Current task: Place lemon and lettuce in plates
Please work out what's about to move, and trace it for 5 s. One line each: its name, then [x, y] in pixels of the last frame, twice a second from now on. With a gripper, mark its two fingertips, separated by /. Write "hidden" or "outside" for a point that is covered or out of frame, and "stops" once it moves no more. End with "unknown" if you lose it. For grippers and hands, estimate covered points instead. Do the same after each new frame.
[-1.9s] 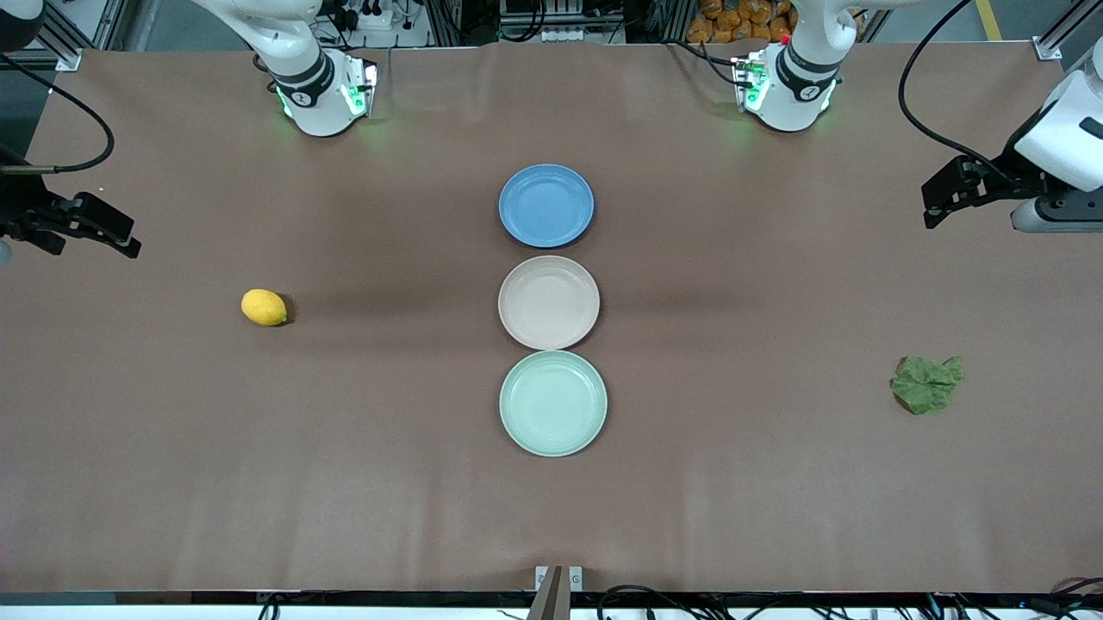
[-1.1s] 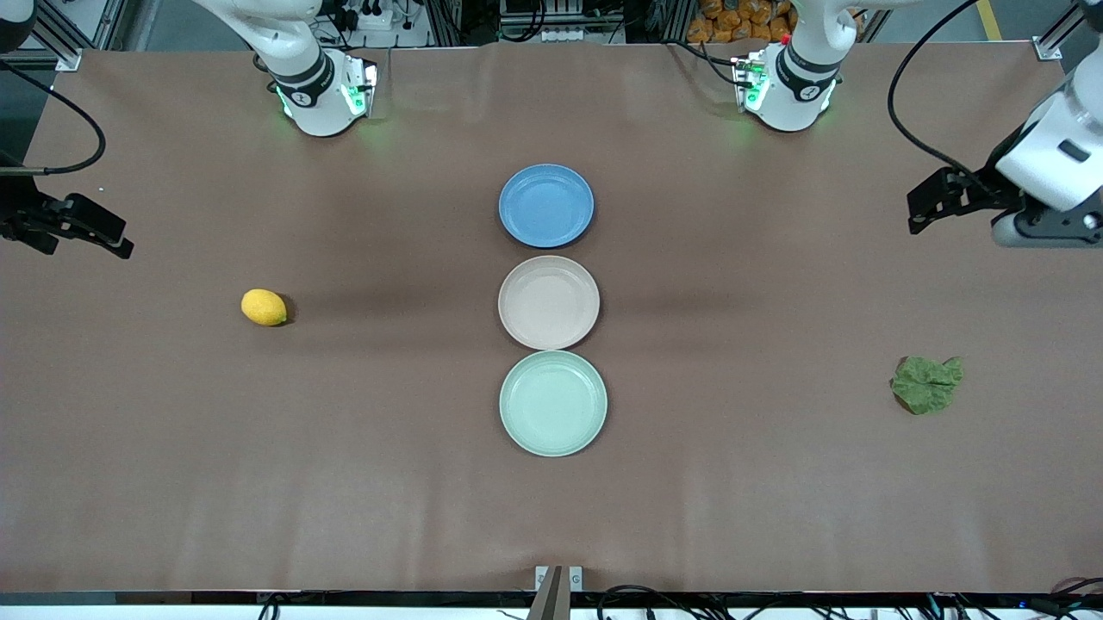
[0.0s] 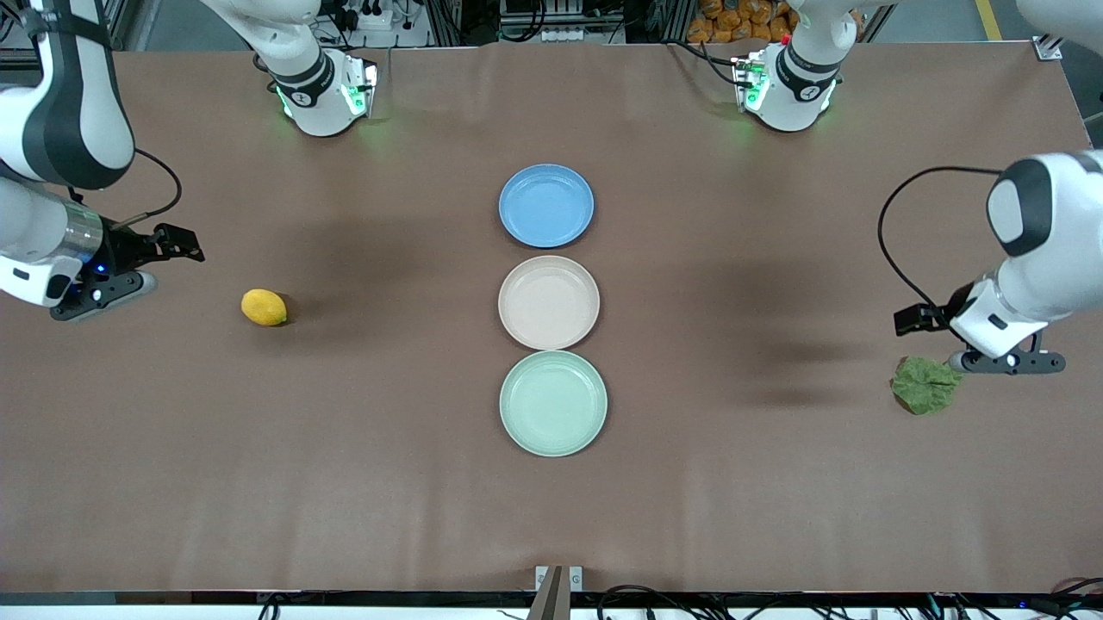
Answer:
yellow lemon: [264, 307] [264, 307] [264, 307] [264, 307] [265, 308] [264, 310] [259, 317] [264, 320] [342, 304] [422, 293] [482, 287]
green lettuce leaf: [926, 384] [926, 384] [926, 384] [926, 384] [926, 384] [926, 384] [924, 384] [920, 388] [917, 396] [919, 390] [819, 374]
robot's left gripper: [900, 333]/[956, 333] [911, 366]/[962, 367] [910, 381]/[959, 383] [922, 382]/[971, 386] [928, 387]/[977, 389] [919, 388]/[967, 391] [914, 389]/[962, 392] [909, 395]/[930, 395] [919, 402]/[921, 402] [923, 398]/[925, 398] [836, 385]/[837, 385]
robot's right gripper: [150, 278]/[200, 257] [185, 299]/[229, 274] [215, 308]/[256, 284] [233, 316]/[273, 293] [238, 315]/[278, 293] [243, 314]/[276, 296] [239, 321]/[270, 304] [238, 324]/[272, 307] [315, 302]/[352, 290] [400, 284]/[437, 280] [467, 276]/[503, 281]

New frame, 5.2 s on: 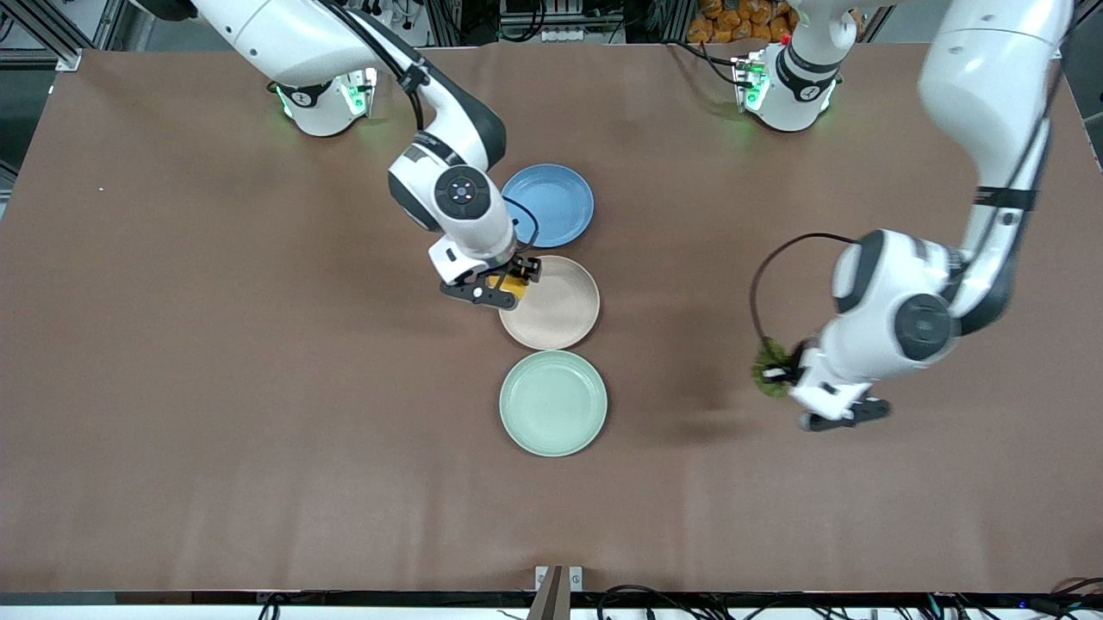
yellow lemon: [508, 284] [538, 282] [537, 299] [521, 316] stops
green lettuce leaf: [776, 367] [685, 340] [635, 335] [608, 350] [586, 369] [573, 374] [565, 381] stops
robot's left gripper: [778, 377]/[780, 377] [689, 350]/[690, 350] [640, 344]/[642, 343] [610, 354]/[612, 354] [589, 379]/[590, 378] [575, 381]/[576, 380] [563, 384]/[572, 380] [579, 405]/[617, 387] [678, 407]/[727, 391] [757, 379]/[811, 366] [839, 309]/[899, 302]
robot's right gripper: [488, 272]/[524, 280] [522, 265]/[555, 278] [523, 285]/[554, 299] [500, 302]/[539, 322] [454, 305]/[498, 326] [363, 312]/[414, 332] [283, 308]/[341, 323] [237, 305]/[298, 318] [226, 280]/[286, 295] [150, 256]/[219, 258] [120, 255]/[189, 258]

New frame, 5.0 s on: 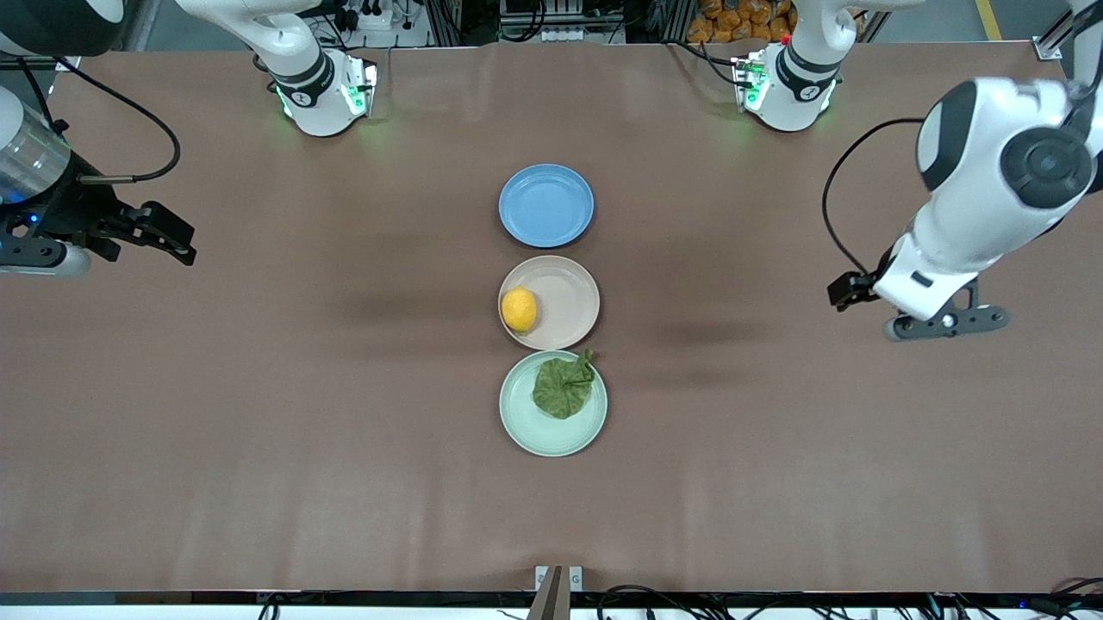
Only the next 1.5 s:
robot's left gripper: [841, 306]/[902, 299] [872, 284]/[939, 278] [898, 229]/[973, 229] [890, 215]/[964, 218]
robot's right gripper: [119, 255]/[189, 258] [69, 250]/[139, 250] [73, 242]/[140, 243] [97, 241]/[164, 240]

